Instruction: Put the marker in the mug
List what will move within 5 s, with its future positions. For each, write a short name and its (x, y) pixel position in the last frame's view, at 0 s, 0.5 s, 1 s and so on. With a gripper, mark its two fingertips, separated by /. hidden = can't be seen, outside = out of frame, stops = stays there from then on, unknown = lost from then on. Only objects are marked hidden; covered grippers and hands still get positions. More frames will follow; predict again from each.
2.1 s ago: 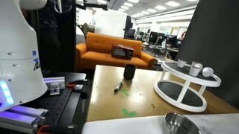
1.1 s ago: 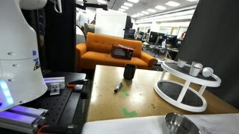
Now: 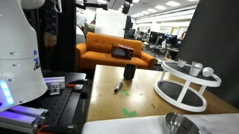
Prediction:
gripper: (125, 14)/(126, 13) (125, 40)/(129, 37) (125, 52)/(134, 49) (116, 59)/(129, 59) (115, 61)/(129, 61) (120, 65)/(134, 65) (118, 75)/(133, 77) (109, 87)/(124, 91) (119, 82)/(133, 85) (119, 78)/(133, 82) (113, 76)/(126, 82)

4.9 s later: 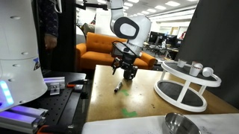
black and white marker: (118, 87) (118, 87) (118, 87) (118, 87) (121, 87) (125, 77) (128, 66) (131, 57) (130, 56) (129, 55) (128, 54)
gripper: (114, 75)/(127, 81) (111, 79)/(124, 86) (113, 83)/(126, 89) (118, 86)/(127, 89) (120, 87)/(123, 88) (123, 83)/(126, 83) (129, 69)/(132, 70) (131, 54)/(134, 54) (127, 52)/(130, 52) (126, 53)/(129, 53) (125, 51)/(127, 52)

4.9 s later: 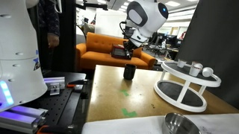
black and white marker: (128, 54) (126, 54) (125, 54) (128, 55) (131, 55) (133, 57) (131, 63) (130, 68) stops
gripper: (125, 52)/(128, 52) (123, 52)/(125, 52) (123, 52)/(125, 52) (123, 52)/(125, 52) (129, 51)/(131, 51) (131, 53)/(133, 53) (131, 58)/(133, 58) (130, 63)/(132, 64) (128, 61)/(137, 62) (131, 53)/(142, 54) (132, 47)/(144, 46)

